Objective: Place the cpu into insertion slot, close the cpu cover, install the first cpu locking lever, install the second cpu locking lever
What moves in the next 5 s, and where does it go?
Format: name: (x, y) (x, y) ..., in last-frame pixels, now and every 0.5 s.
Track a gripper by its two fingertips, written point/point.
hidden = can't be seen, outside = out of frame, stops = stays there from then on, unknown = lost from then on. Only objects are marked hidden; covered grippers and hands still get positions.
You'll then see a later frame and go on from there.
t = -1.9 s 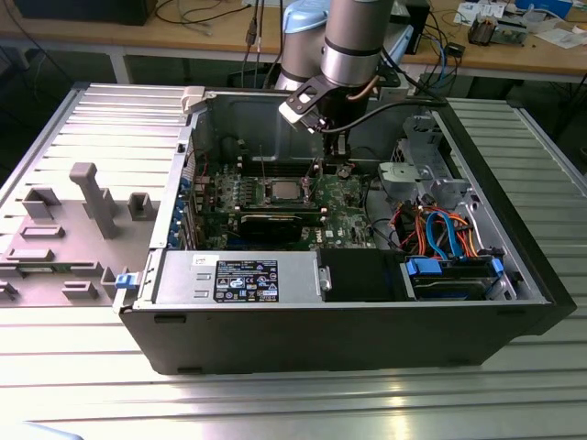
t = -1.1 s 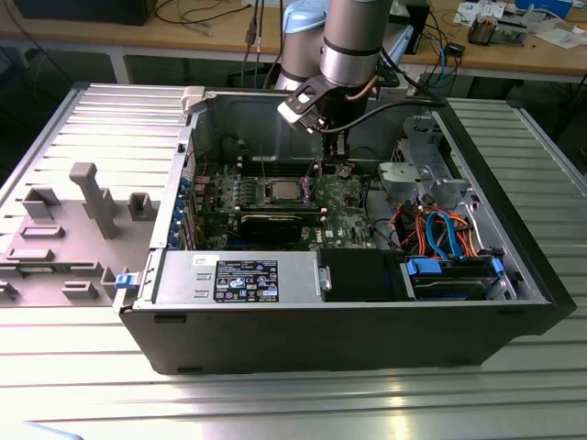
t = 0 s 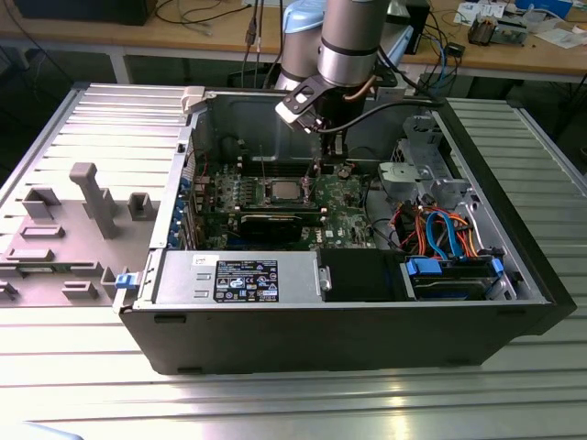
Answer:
metal CPU socket cover: (313, 178) (312, 178) (312, 177) (311, 177) (311, 177) (310, 177) (309, 177) (308, 177) (306, 178) (300, 181) (293, 185)

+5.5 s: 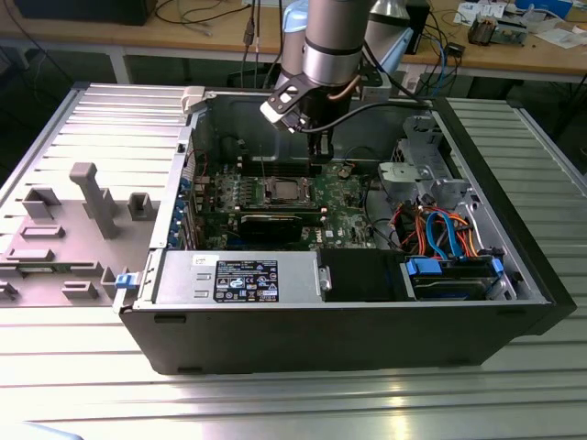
gripper: (313, 172)/(313, 172) (312, 172)/(312, 172) (307, 172)/(307, 172) (303, 173)/(303, 173) (302, 174)/(302, 174) (302, 174)/(302, 174) (294, 177)/(294, 176) (287, 180)/(287, 180) (280, 183)/(280, 183) (273, 186)/(273, 186) (273, 189)/(273, 189)

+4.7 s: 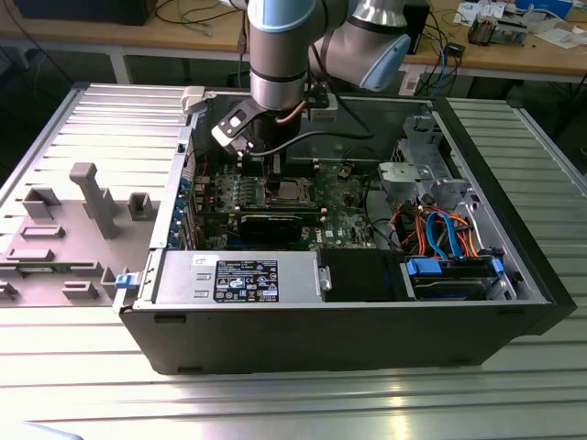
gripper: (273, 187)/(273, 187) (273, 190)/(273, 189) (273, 188)/(273, 188) (282, 188)/(282, 188) (286, 188)/(286, 188) stops

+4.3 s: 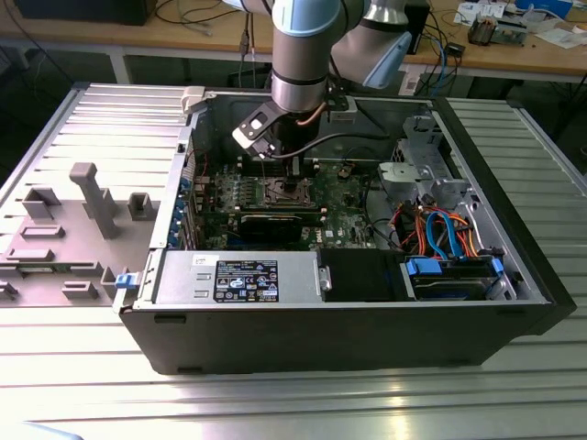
gripper: (289, 188)/(289, 188) (289, 188)/(289, 188) (290, 188)/(290, 188) (290, 187)/(290, 187) (290, 184)/(290, 184) (291, 178)/(291, 178) stops

